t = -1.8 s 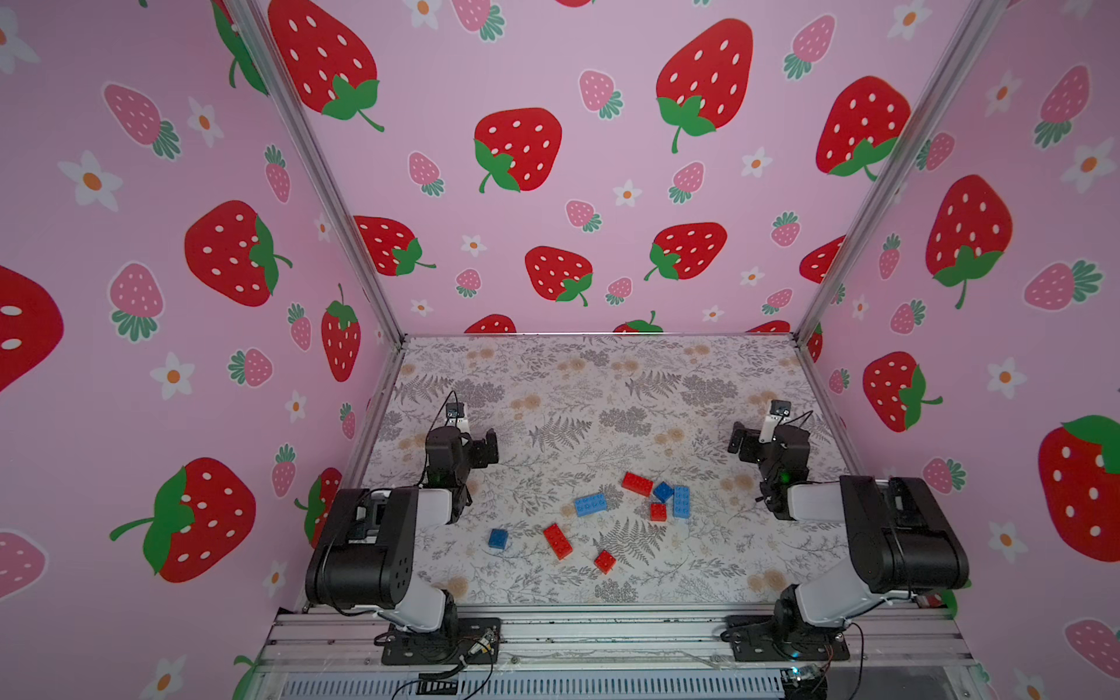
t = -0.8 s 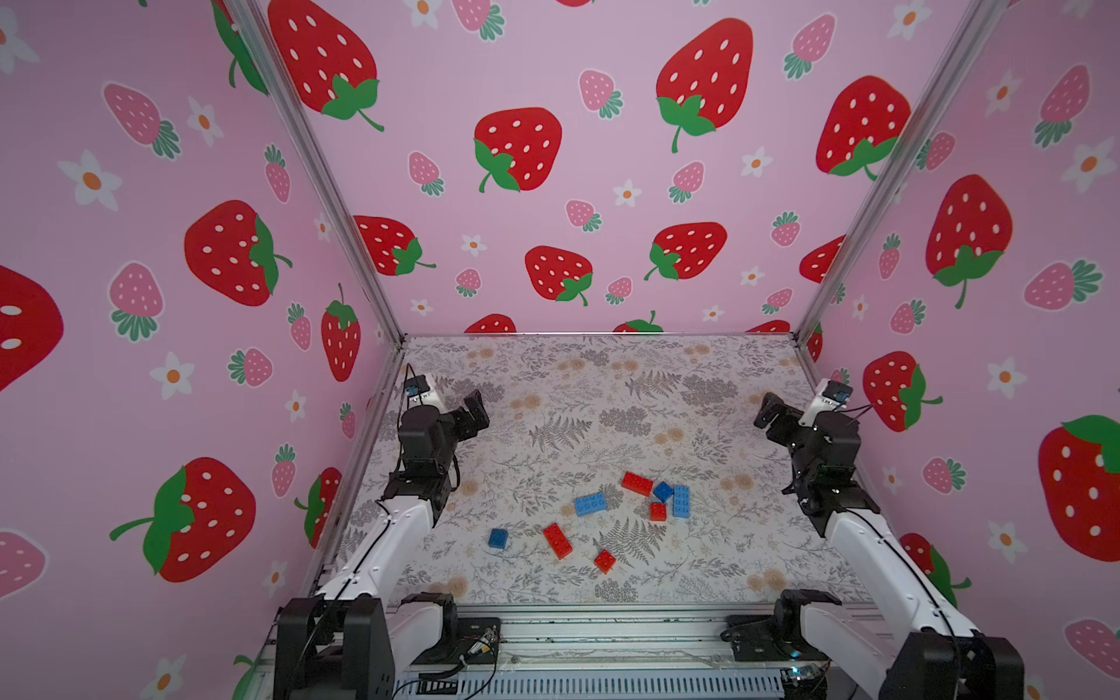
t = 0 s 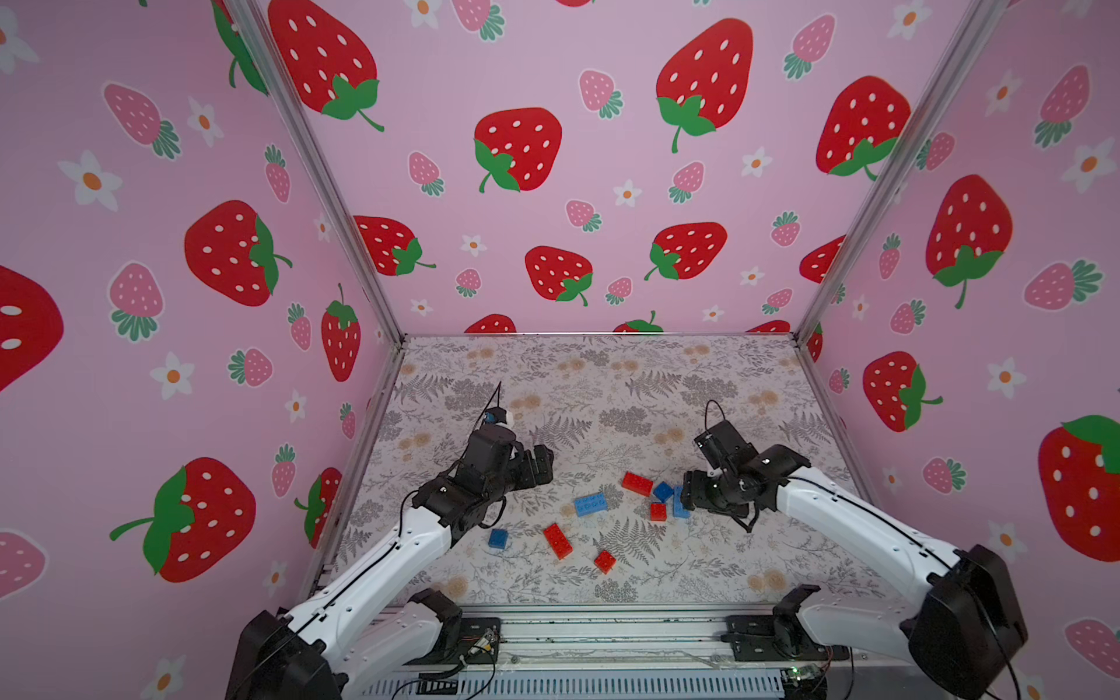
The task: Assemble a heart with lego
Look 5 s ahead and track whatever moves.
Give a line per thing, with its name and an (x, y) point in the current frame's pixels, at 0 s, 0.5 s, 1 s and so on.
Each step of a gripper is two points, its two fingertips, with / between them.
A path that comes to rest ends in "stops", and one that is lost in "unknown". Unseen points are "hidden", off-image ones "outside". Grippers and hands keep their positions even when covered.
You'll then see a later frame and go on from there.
small dark blue brick: (663, 492) hidden hidden hidden hidden (637, 437) stops
long light blue brick: (681, 502) (681, 502) (683, 502) (684, 502) (684, 502) (684, 502) (684, 502) (683, 499) (674, 483) (660, 461) (646, 438)
robot's left gripper: (510, 462)/(550, 454) (513, 470)/(554, 463) (514, 470)/(555, 464) (516, 470)/(557, 464) (518, 469)/(559, 463) (530, 469)/(571, 465) (549, 478)/(591, 481) (549, 478)/(591, 480) (549, 468)/(590, 468) (539, 452)/(579, 448) (537, 452)/(578, 447)
robot's right gripper: (681, 500)/(714, 506) (654, 498)/(676, 502) (658, 500)/(674, 503) (652, 470)/(665, 473) (631, 446)/(645, 449) (661, 456)/(685, 463) (674, 500)/(703, 510) (676, 506)/(693, 511) (668, 460)/(681, 460) (648, 446)/(657, 440) (641, 438)/(648, 430)

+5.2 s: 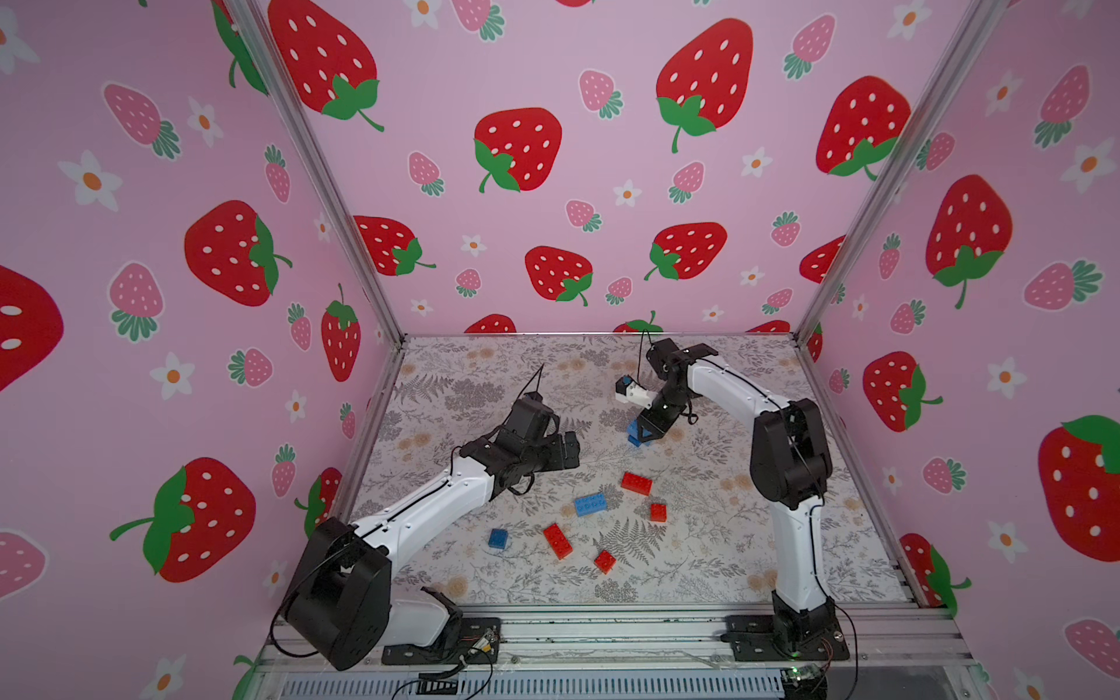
robot's right gripper: (640, 441)/(646, 433) (637, 440)/(643, 432) (640, 442)/(646, 434) (641, 442)/(647, 433) (640, 442)/(649, 434) (640, 439)/(648, 432) (638, 439)/(645, 432) (644, 444)/(650, 435) (643, 447)/(649, 439) (637, 449)/(651, 434) (641, 469)/(665, 452)

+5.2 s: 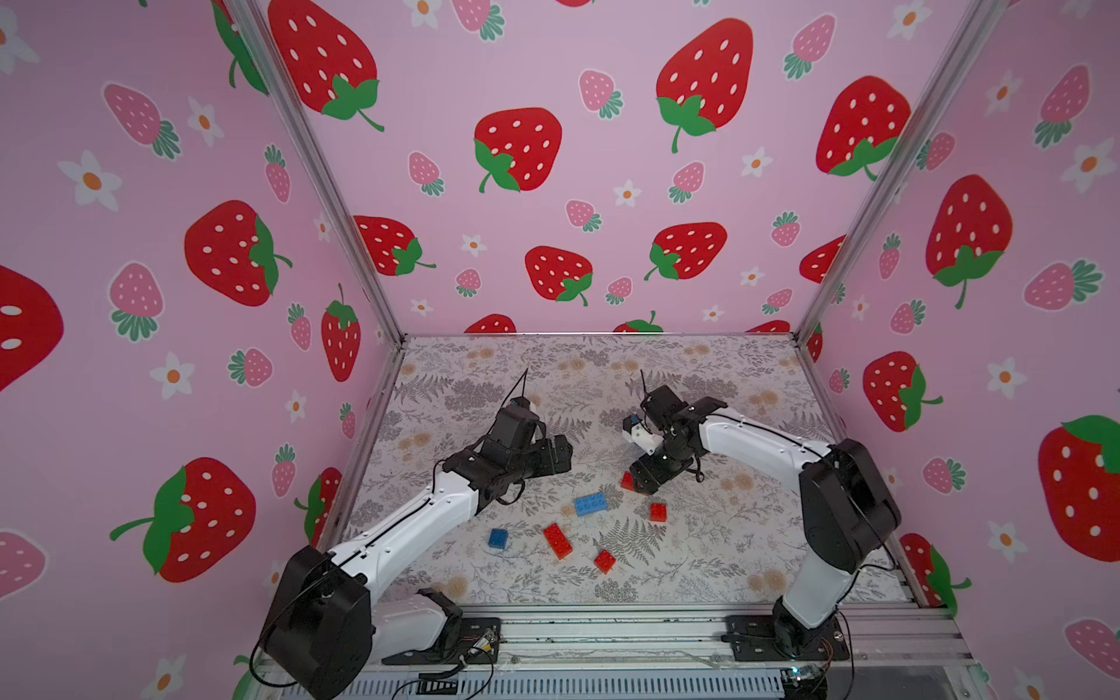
long red brick: (637, 483) (637, 481) (637, 480) (637, 455) (637, 430) stops
robot's right gripper: (634, 490)/(658, 473) (628, 491)/(645, 477) (634, 487)/(644, 479) (639, 435)/(648, 426) (635, 431)/(642, 423) (634, 432)/(641, 423) (635, 434)/(641, 424) (631, 433)/(638, 424) (632, 431)/(639, 422) (633, 433)/(640, 424) (633, 447)/(647, 431)

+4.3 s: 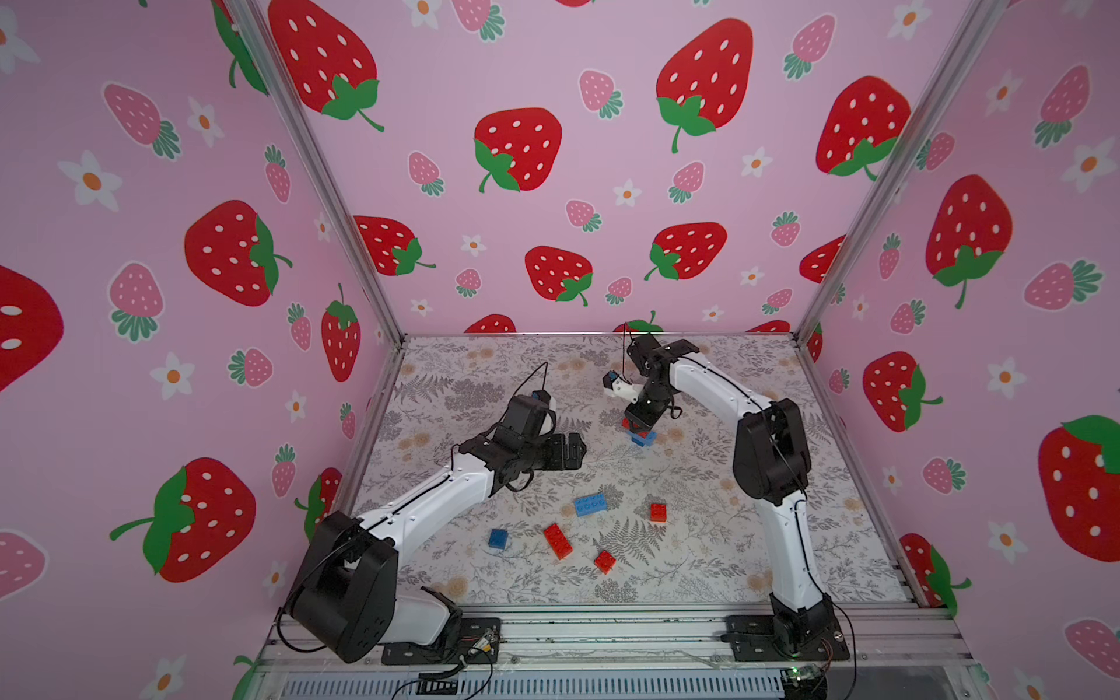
small red brick: (604, 560) (604, 560) (604, 560) (604, 560) (604, 560) hidden hidden hidden (672, 450) (666, 439) (661, 433)
robot's left gripper: (546, 450)/(584, 449) (545, 452)/(584, 451) (542, 449)/(581, 447) (519, 460)/(560, 452) (510, 475)/(551, 466) (510, 475)/(551, 466) (510, 477)/(550, 468) (529, 456)/(564, 448) (569, 436)/(594, 430) (599, 419)/(617, 415) (610, 415)/(624, 411)
robot's right gripper: (634, 432)/(641, 423) (632, 435)/(641, 424) (629, 427)/(647, 409) (611, 472)/(635, 455) (592, 550)/(618, 529) (594, 575)/(615, 556) (603, 566)/(614, 555) (637, 488)/(649, 479) (668, 454)/(676, 445) (660, 444)/(665, 433) (656, 439)/(661, 429)

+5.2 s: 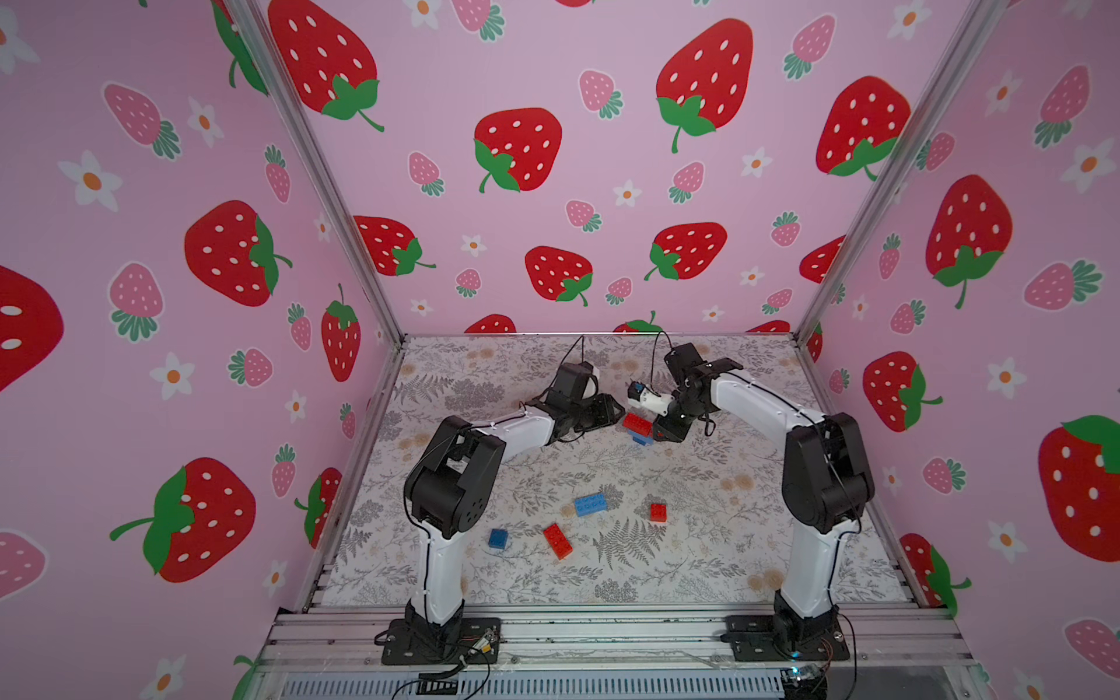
robot's left gripper: (612, 416)/(625, 411) (619, 414)/(632, 410) (623, 420)/(634, 417) (623, 418)/(634, 414) (621, 418)/(634, 413) (615, 414)/(629, 409) (568, 421)/(592, 412) (526, 449)/(558, 438) stops
robot's right gripper: (655, 438)/(660, 428) (653, 437)/(658, 427) (651, 437)/(656, 427) (651, 435)/(656, 425) (648, 435)/(655, 422) (646, 434)/(657, 417) (635, 431)/(655, 417) (598, 513)/(616, 490) (588, 518)/(602, 491) stops

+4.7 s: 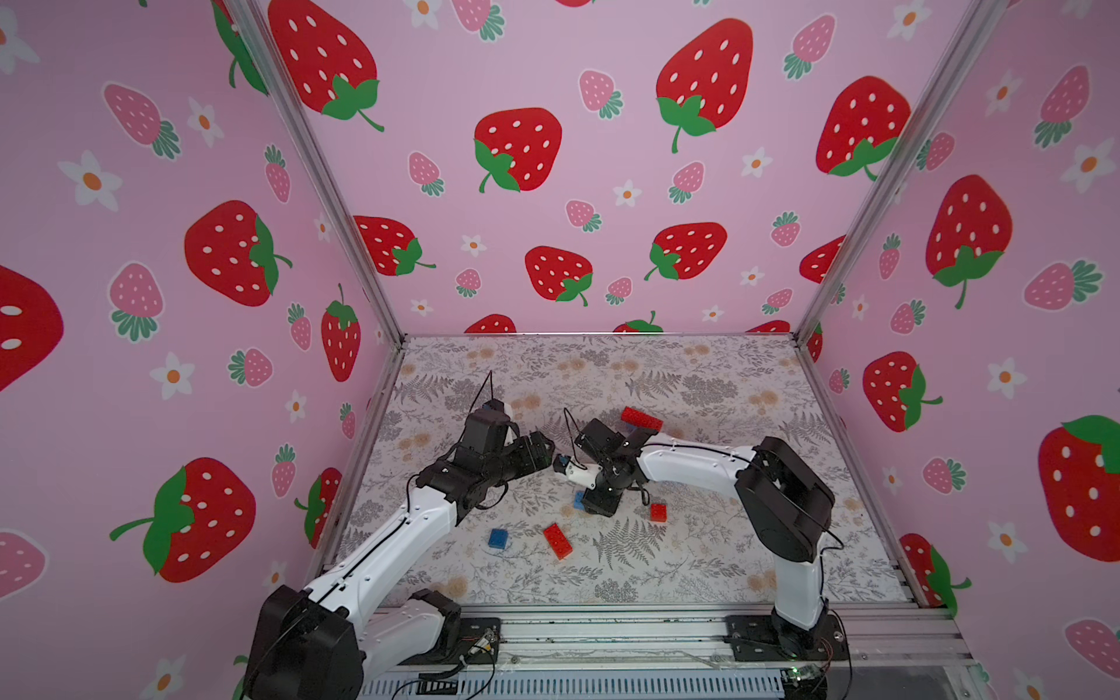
long light blue brick: (590, 502) (590, 499) (607, 455) (631, 427) (632, 415) stops
robot's left gripper: (520, 458)/(552, 445) (522, 457)/(553, 444) (531, 444)/(561, 432) (564, 434)/(592, 424) stops
robot's right gripper: (588, 512)/(595, 496) (590, 511)/(596, 498) (609, 454)/(615, 442) (636, 428)/(642, 418) (633, 421)/(638, 411) (633, 420)/(638, 409) (632, 417)/(637, 407) (634, 419)/(639, 409) stops

